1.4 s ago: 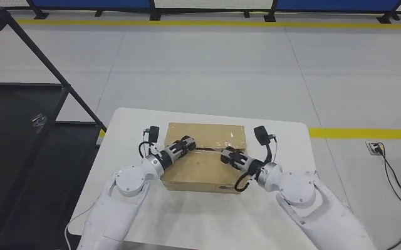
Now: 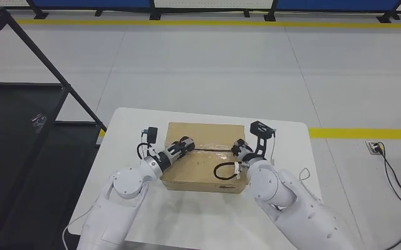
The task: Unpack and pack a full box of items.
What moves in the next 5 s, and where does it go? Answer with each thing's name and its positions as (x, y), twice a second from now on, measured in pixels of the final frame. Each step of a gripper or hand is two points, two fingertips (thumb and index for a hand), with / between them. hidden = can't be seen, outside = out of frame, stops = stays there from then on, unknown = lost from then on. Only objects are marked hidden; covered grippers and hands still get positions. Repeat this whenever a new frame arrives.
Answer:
robot's left gripper: (192, 139)/(192, 139) (179, 136)/(179, 136) (153, 136)/(153, 136) (176, 139)/(176, 139) (165, 139)/(165, 139) (159, 143)/(159, 143) (168, 139)/(168, 139) (161, 142)/(161, 142) (161, 145)/(161, 145) (159, 148)/(159, 148) (157, 141)/(157, 141)
robot's right gripper: (234, 142)/(234, 142) (240, 144)/(241, 144) (241, 145)/(241, 145) (242, 138)/(242, 139) (235, 138)/(235, 138) (218, 141)/(219, 141) (216, 142)/(216, 142) (216, 143)/(217, 143) (215, 144)/(216, 144) stops

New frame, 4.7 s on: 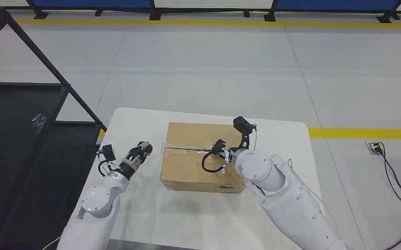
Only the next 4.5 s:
robot's left gripper: (148, 142)/(148, 142) (161, 143)/(161, 143) (161, 146)/(161, 146) (165, 146)/(165, 146) (154, 135)/(154, 135) (175, 140)/(175, 139) (174, 142)/(174, 141) (174, 141)/(174, 141) (174, 141)/(174, 141) (165, 131)/(165, 131)
robot's right gripper: (213, 144)/(213, 144) (213, 144)/(214, 144) (213, 144)/(213, 144) (204, 143)/(204, 143) (195, 144)/(195, 144) (195, 144)/(195, 145) (203, 147)/(203, 147) (230, 145)/(230, 146) (249, 147)/(249, 147) (263, 146)/(264, 151)

